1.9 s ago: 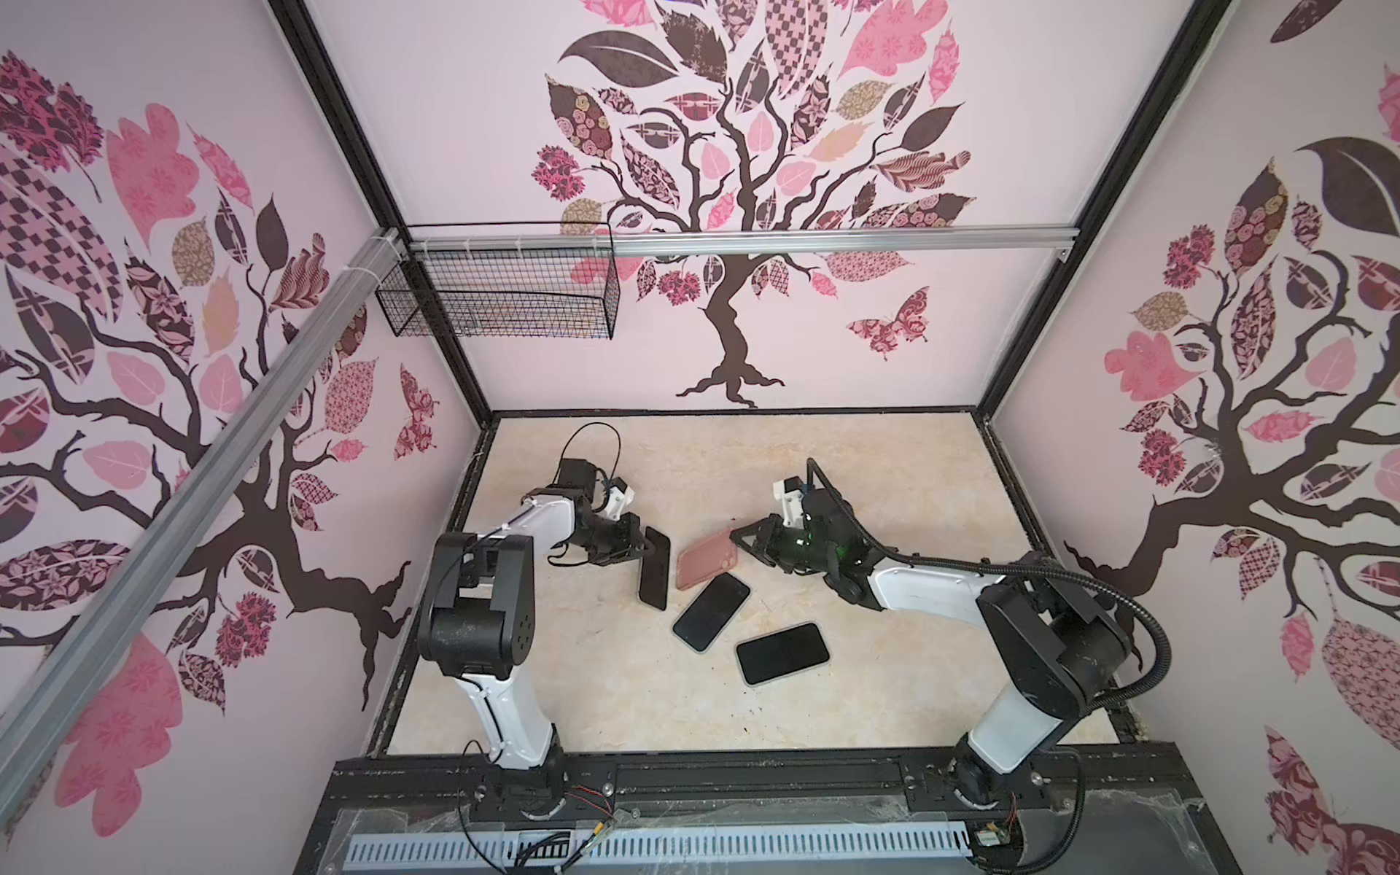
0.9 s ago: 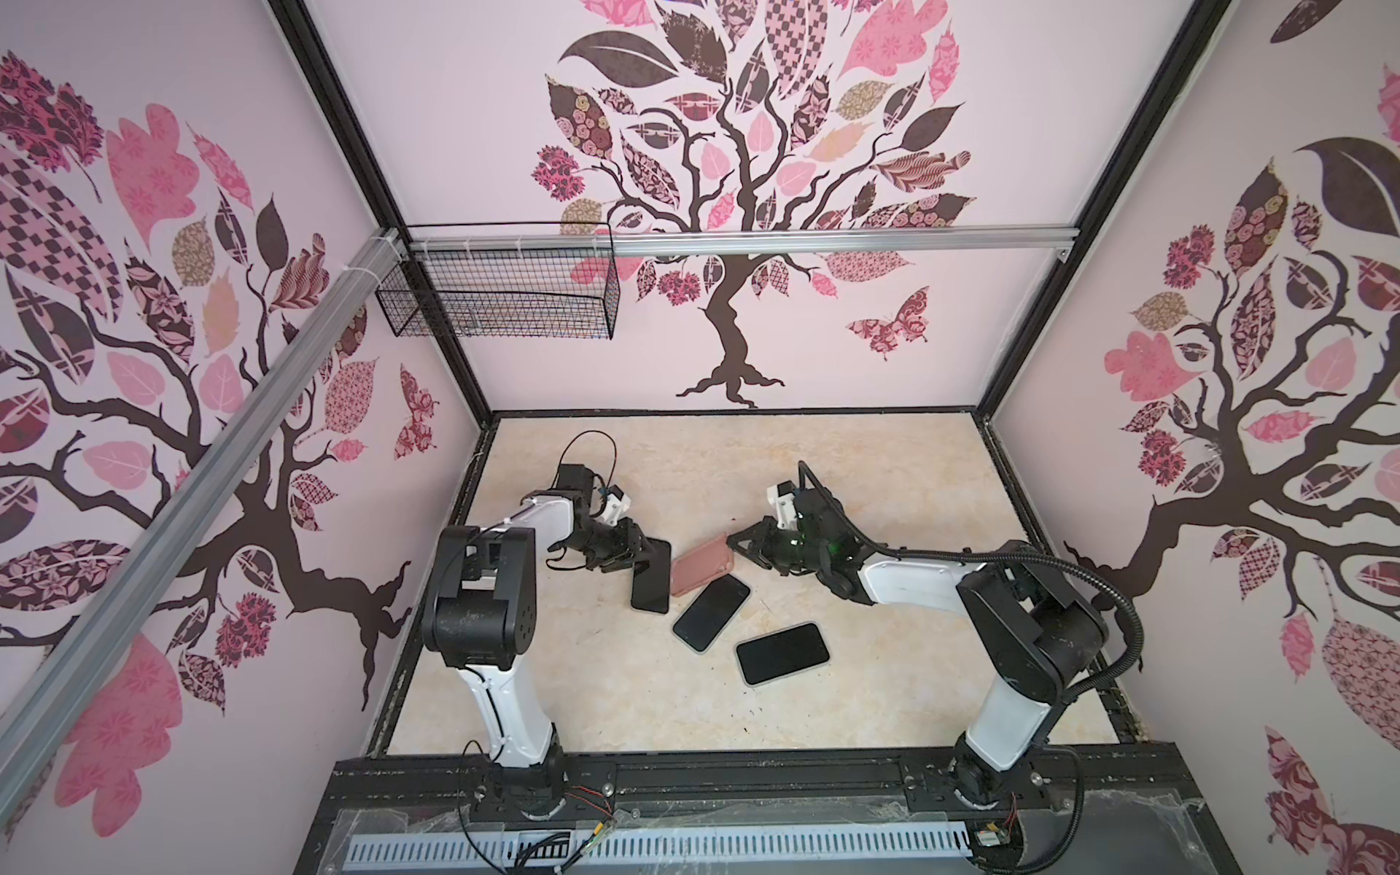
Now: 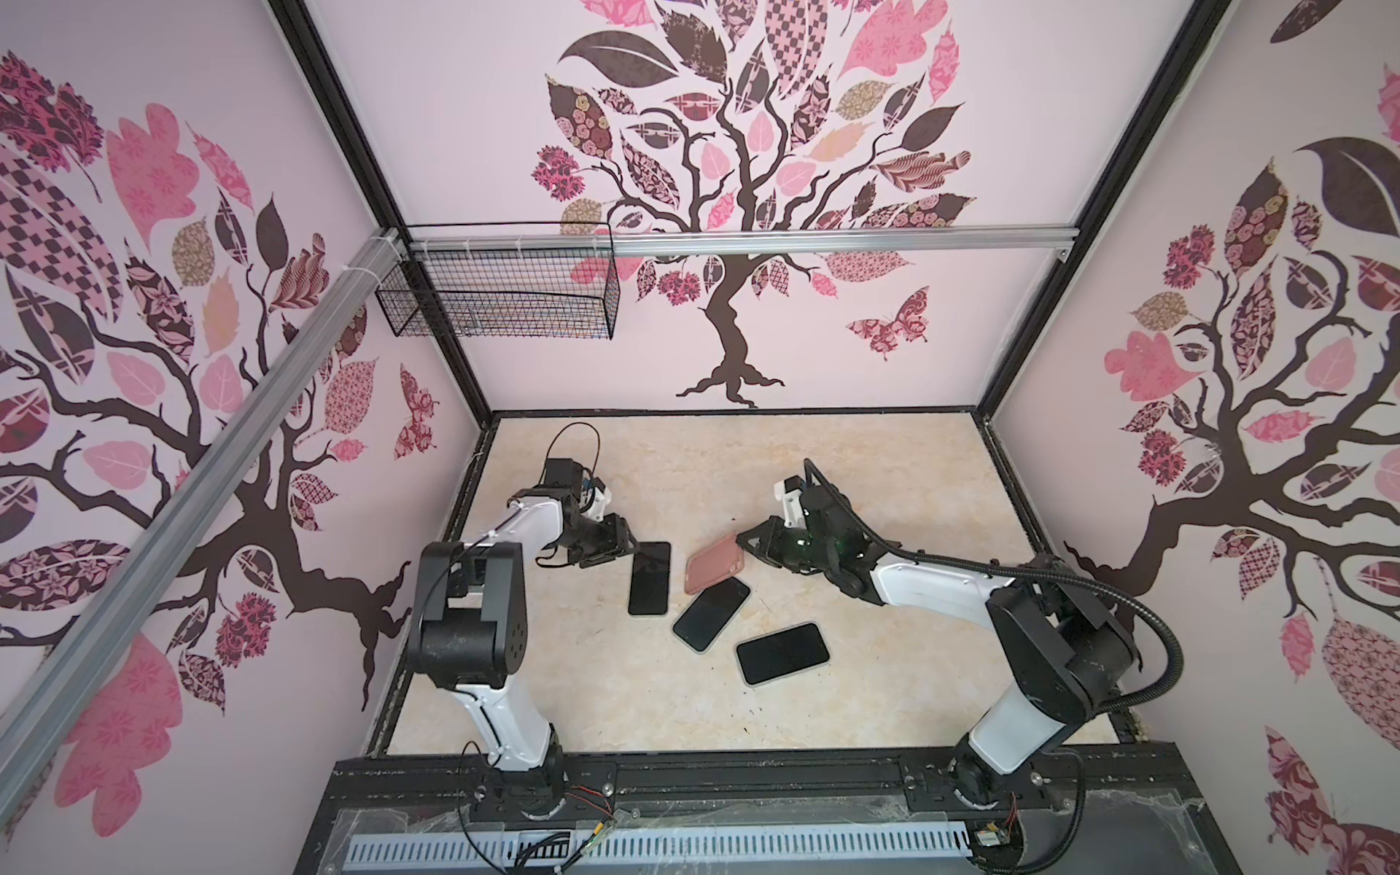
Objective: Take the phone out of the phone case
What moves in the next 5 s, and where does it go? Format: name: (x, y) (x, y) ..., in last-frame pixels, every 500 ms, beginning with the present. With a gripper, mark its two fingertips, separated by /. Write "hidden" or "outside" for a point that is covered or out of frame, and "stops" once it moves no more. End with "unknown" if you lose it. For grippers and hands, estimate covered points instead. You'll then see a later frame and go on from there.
pink phone case: (715, 560) (728, 560) (741, 583) (743, 589) (747, 592) (738, 581) (702, 533) (667, 498) (657, 493) stops
robot's left gripper: (614, 554)/(637, 546) (657, 514)/(682, 524) (711, 543)/(730, 563) (726, 551)/(738, 566) (735, 564)/(739, 569) (732, 563)/(732, 564) (678, 524)/(679, 524) (639, 491)/(640, 491) (635, 485)/(635, 485) (629, 488)/(640, 487) (604, 468)/(647, 467)
robot's right gripper: (737, 539)/(739, 540) (761, 514)/(762, 515) (766, 546)/(767, 546) (766, 550)/(767, 551) (769, 554)/(769, 554) (767, 548)/(774, 550) (791, 526)/(837, 534) (807, 530)/(856, 534) (807, 534)/(856, 536) stops

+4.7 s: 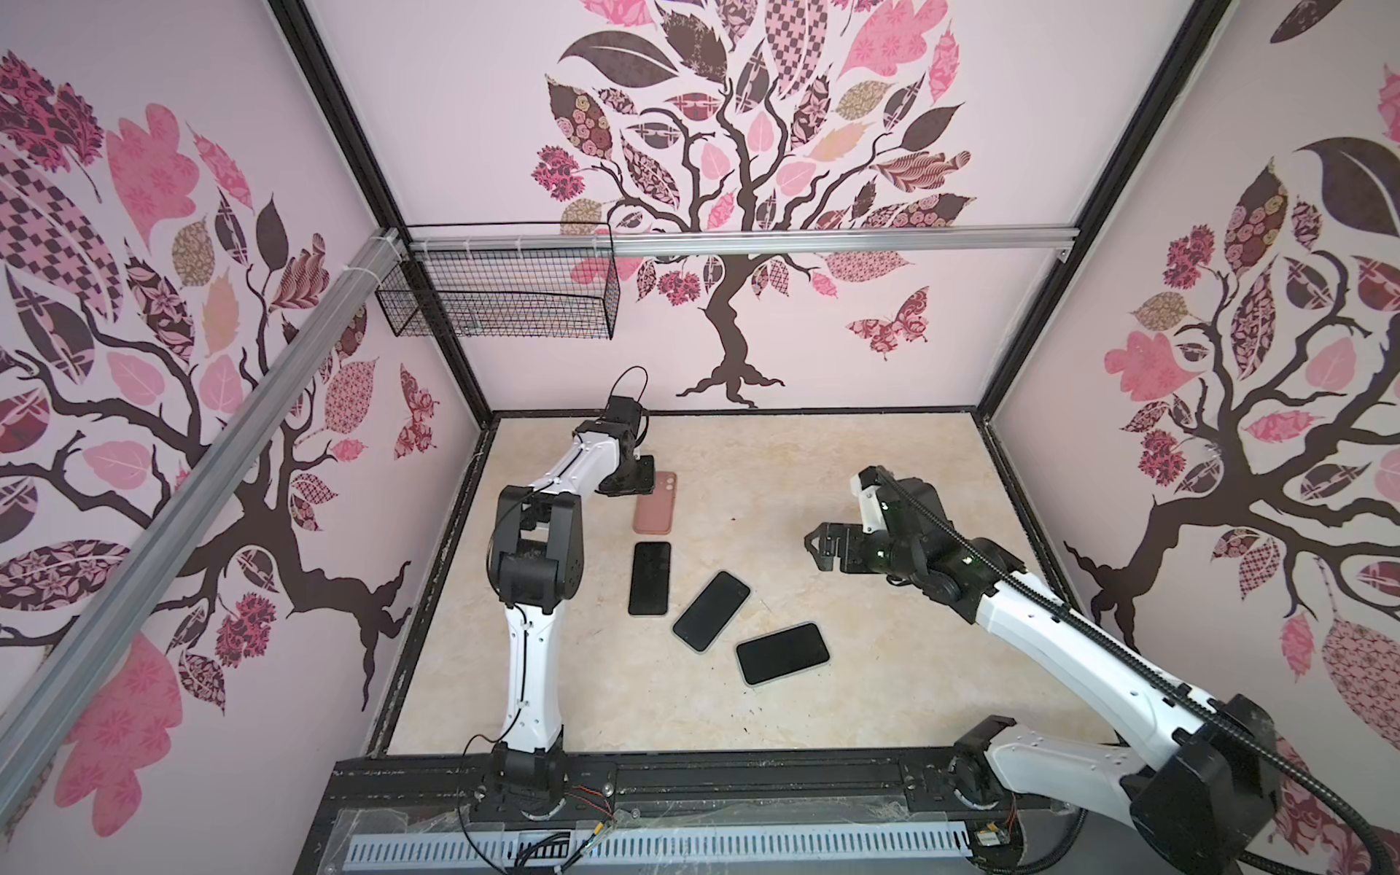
phone in light blue case: (711, 610) (711, 610) (711, 610) (711, 610) (711, 610) (710, 609) (709, 608) (715, 615) (731, 606) stops
robot's left gripper: (624, 487)/(643, 485) (599, 463)/(652, 462) (577, 531)/(633, 523) (581, 552)/(629, 537) (579, 550)/(626, 535) (580, 550)/(628, 535) (576, 552)/(624, 538) (594, 565)/(639, 552) (651, 604)/(689, 597) (693, 616)/(723, 614) (705, 622)/(727, 620)
robot's right gripper: (807, 540)/(855, 541) (791, 554)/(841, 559) (742, 569)/(794, 584) (716, 576)/(766, 594) (704, 575)/(753, 593) (699, 582)/(748, 597) (700, 583)/(742, 596) (706, 584)/(745, 597) (724, 575)/(757, 594) stops

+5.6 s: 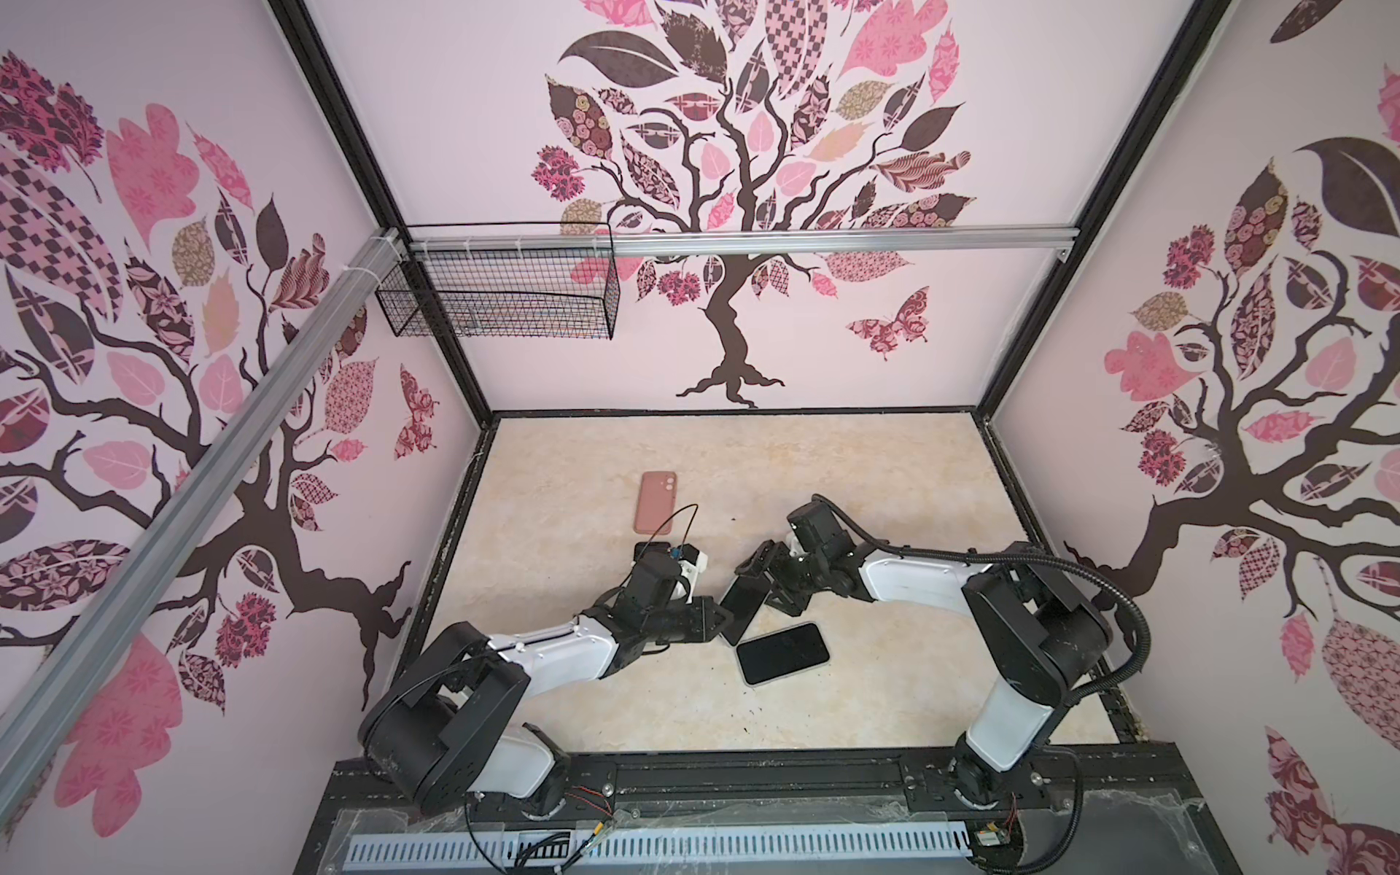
phone in light blue case: (744, 602) (745, 576) (746, 550) (751, 564) (754, 569) (756, 569) (757, 569) (752, 569) (743, 561) (735, 552) (734, 548)
robot's left gripper: (728, 619)/(731, 619) (724, 578)/(727, 579) (716, 561)/(719, 565) (725, 584)/(726, 589) (725, 586)/(726, 592) (725, 584)/(726, 590) (724, 583)/(725, 589) (720, 581)/(721, 587) (712, 568)/(713, 573) (708, 564)/(710, 570) (703, 558)/(705, 564)
robot's right gripper: (739, 570)/(763, 598) (773, 494)/(805, 514) (805, 504)/(830, 478) (795, 539)/(793, 505) (786, 543)/(783, 523) (781, 541)/(778, 527) (777, 535)/(775, 527) (774, 535)/(773, 530) (768, 522)/(768, 519) (766, 508)/(767, 506) (812, 533)/(810, 496)

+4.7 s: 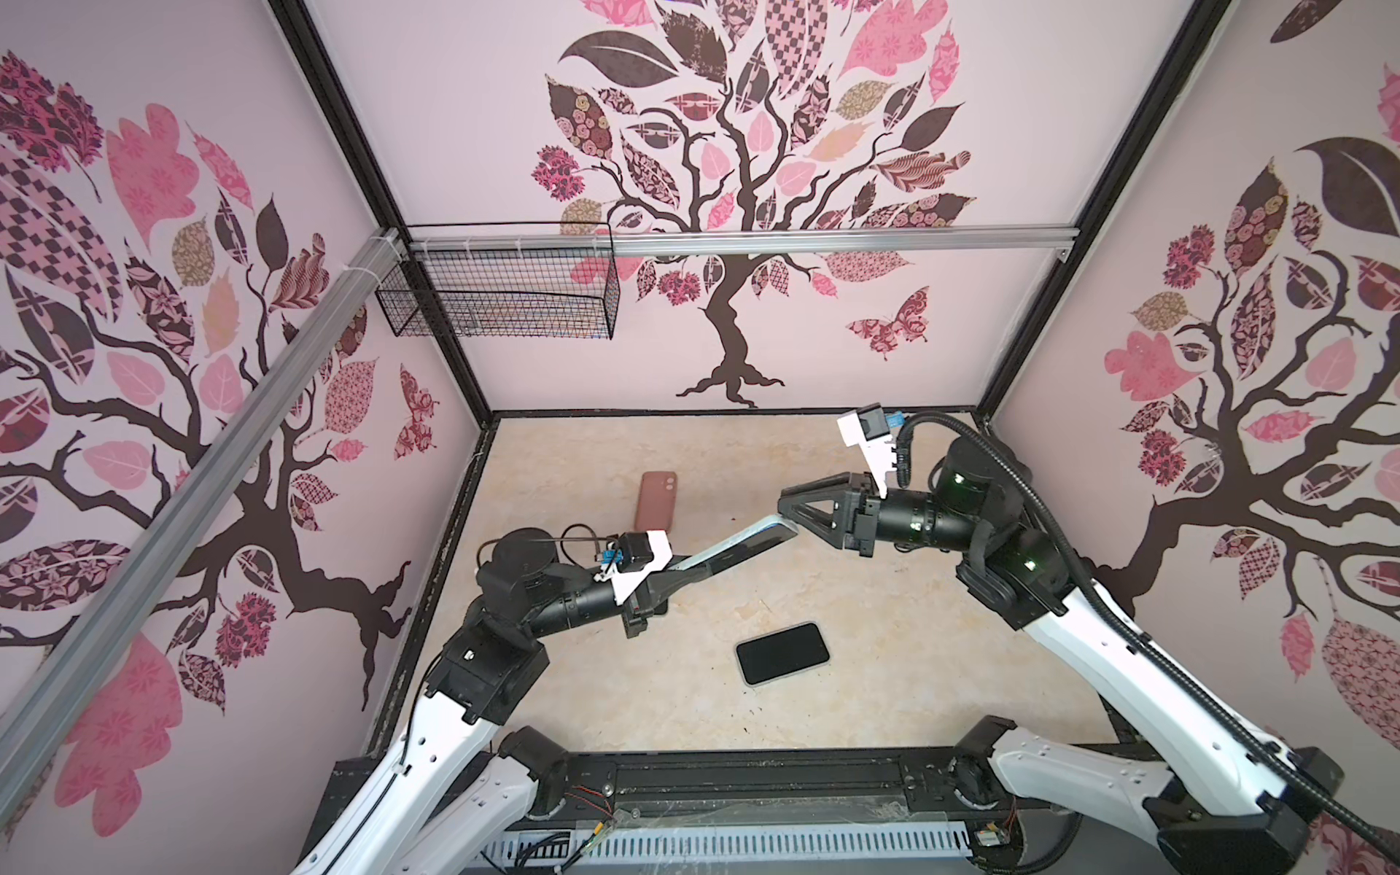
phone in light blue case: (733, 549) (735, 547) (737, 559) (739, 563) (739, 567) (733, 568) (726, 533) (731, 493) (745, 474) (752, 472) (757, 475)
robot's left gripper: (704, 563)/(706, 569) (706, 561)/(708, 567) (712, 571)/(713, 578) (712, 575)/(713, 581) (709, 577)/(710, 583) (705, 577)/(707, 584) (703, 561)/(705, 568) (720, 519)/(722, 522) (726, 505)/(728, 509) stops
robot's right gripper: (778, 505)/(782, 497) (802, 539)/(797, 501) (786, 542)/(779, 517) (777, 540)/(772, 530) (771, 539)/(769, 535) (765, 523)/(765, 522) (798, 499)/(825, 482) (782, 528)/(789, 498) (765, 555)/(753, 523) (751, 539)/(742, 514) (748, 536)/(741, 519)

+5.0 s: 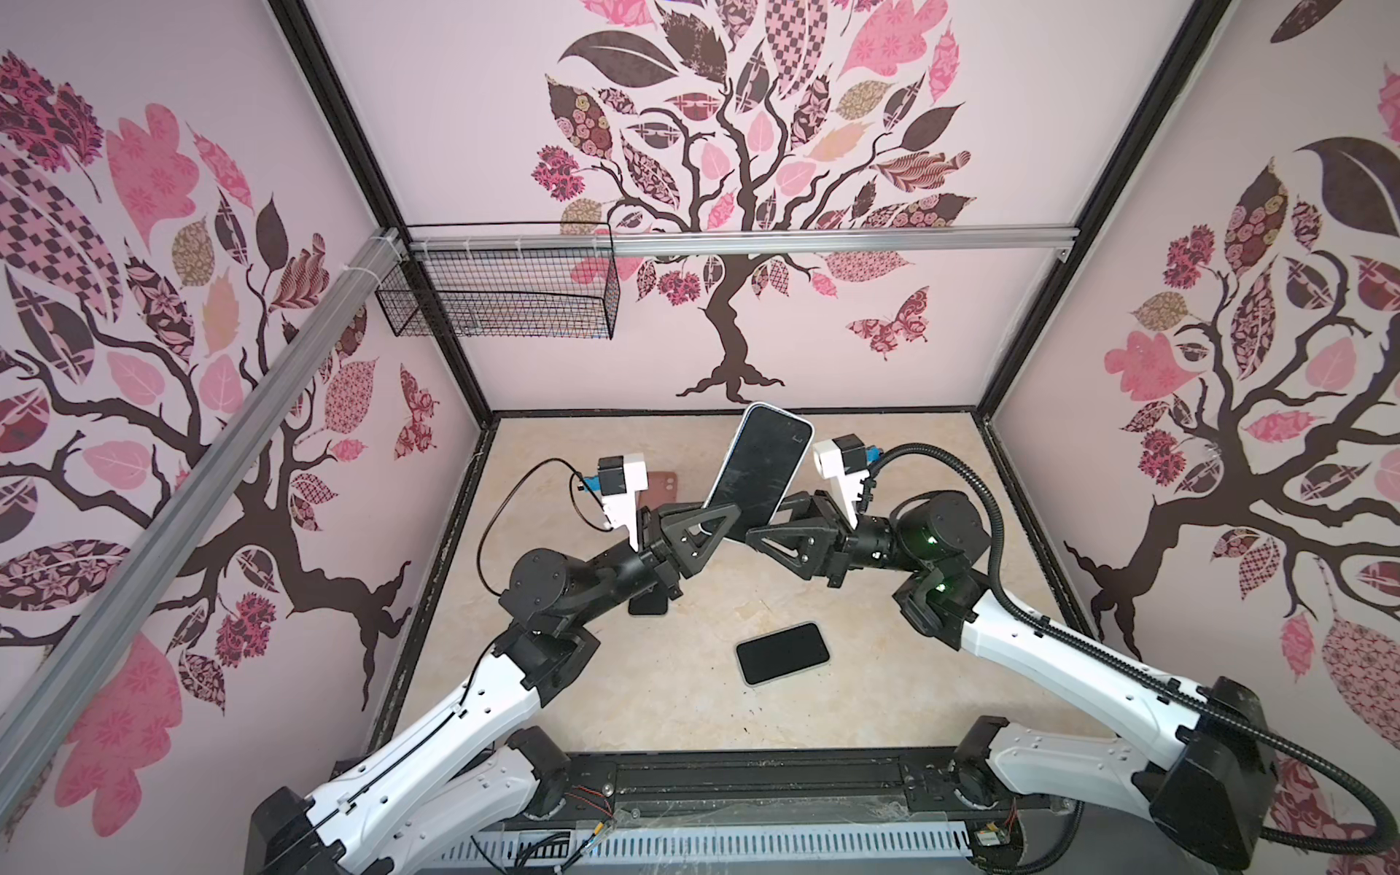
phone in light blue case: (757, 475) (759, 475) (761, 477) (779, 483) (794, 491) (796, 508) (793, 517) stops
robot's left gripper: (736, 506)/(738, 509) (738, 507)/(739, 511) (742, 509)/(743, 513) (728, 497)/(748, 535) (715, 484)/(745, 544) (740, 491)/(755, 532) (752, 497)/(762, 528) (756, 495)/(765, 526) stops
robot's right gripper: (748, 536)/(741, 519) (746, 526)/(743, 515) (744, 523)/(743, 518) (745, 527)/(745, 522) (780, 524)/(782, 517) (788, 530)/(792, 523) (787, 534)/(791, 527) (785, 539)/(788, 531) (785, 540)/(788, 532) (786, 543)/(789, 535) (781, 553)/(784, 545)

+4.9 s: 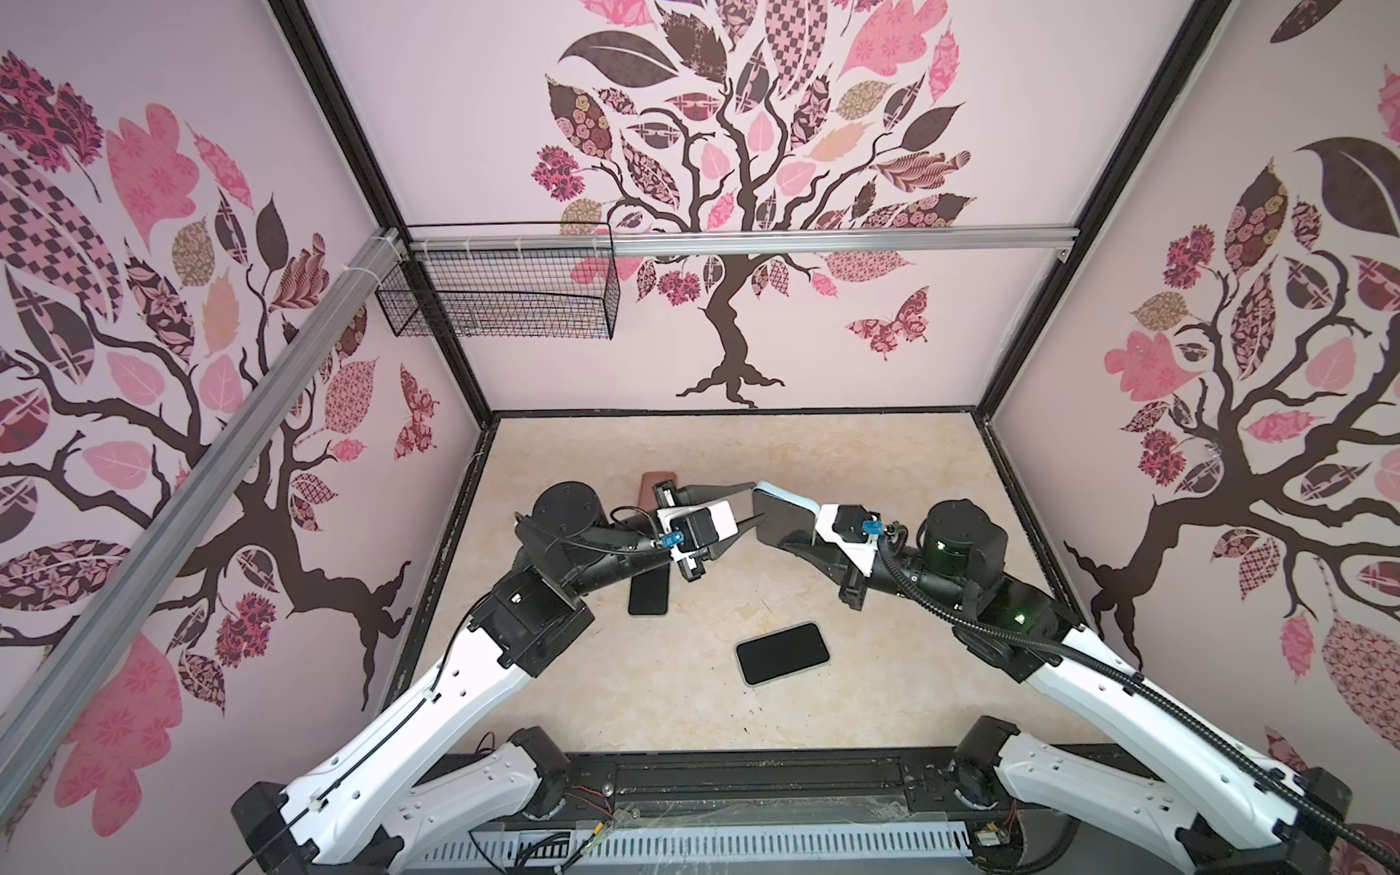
robot's left gripper: (759, 488)/(768, 516) (762, 484)/(772, 514) (754, 481)/(766, 509) (758, 486)/(769, 515) (751, 475)/(765, 504) (755, 474)/(769, 503) (701, 447)/(725, 475) (715, 442)/(726, 467) (734, 457)/(738, 485) (752, 480)/(752, 493) (753, 502)/(752, 508)
robot's right gripper: (785, 547)/(787, 540) (783, 549)/(785, 541) (786, 531)/(789, 524) (784, 535)/(787, 528) (783, 536)/(786, 529) (780, 541)/(783, 533) (798, 536)/(801, 529) (777, 539)/(779, 532) (760, 551)/(761, 544) stops

